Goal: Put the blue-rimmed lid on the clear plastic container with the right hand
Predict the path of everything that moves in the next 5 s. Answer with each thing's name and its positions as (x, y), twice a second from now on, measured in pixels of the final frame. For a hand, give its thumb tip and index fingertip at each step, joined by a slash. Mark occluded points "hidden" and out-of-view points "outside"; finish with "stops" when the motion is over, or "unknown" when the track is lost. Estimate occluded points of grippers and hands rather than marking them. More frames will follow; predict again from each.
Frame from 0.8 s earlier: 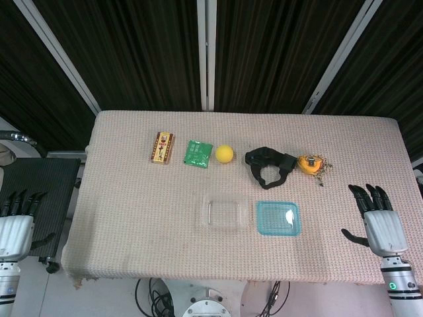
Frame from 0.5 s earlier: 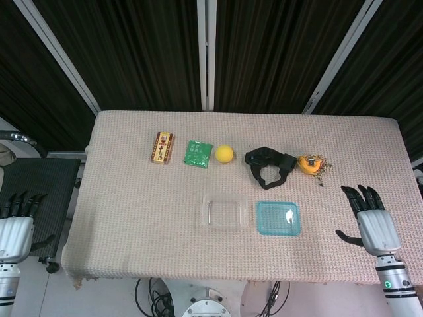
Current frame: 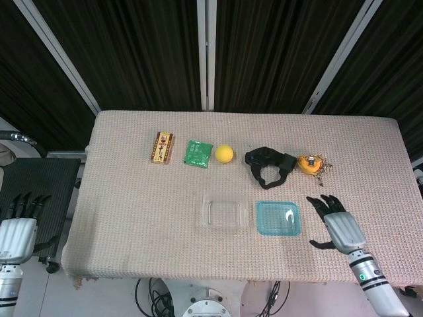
blue-rimmed lid: (278, 219) (278, 219) (277, 218) (275, 216) (263, 212) (230, 212) (222, 211) (225, 212) (228, 212) (233, 210) (241, 208)
clear plastic container: (224, 213) (224, 213) (224, 213) (224, 213) (224, 213) (224, 213) (224, 212) (225, 212) (228, 212) (233, 211) (239, 210)
right robot hand: (309, 242)/(307, 197) (291, 238)/(285, 196) (279, 236)/(271, 196) (276, 235)/(269, 195) (263, 231)/(256, 194) (230, 230)/(223, 194) (222, 229)/(215, 193) (224, 230)/(218, 194) (227, 230)/(222, 194) (233, 229)/(228, 193) (240, 227)/(235, 191)

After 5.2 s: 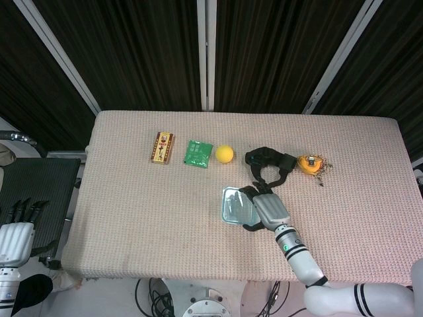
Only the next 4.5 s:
right robot hand: (243, 226)/(239, 190) (245, 227)/(241, 186) (249, 230)/(241, 188) (255, 236)/(245, 193) (260, 250)/(248, 207) (260, 252)/(248, 207) (259, 236)/(249, 192) (258, 230)/(248, 188) (257, 230)/(247, 187) (275, 223)/(273, 180)

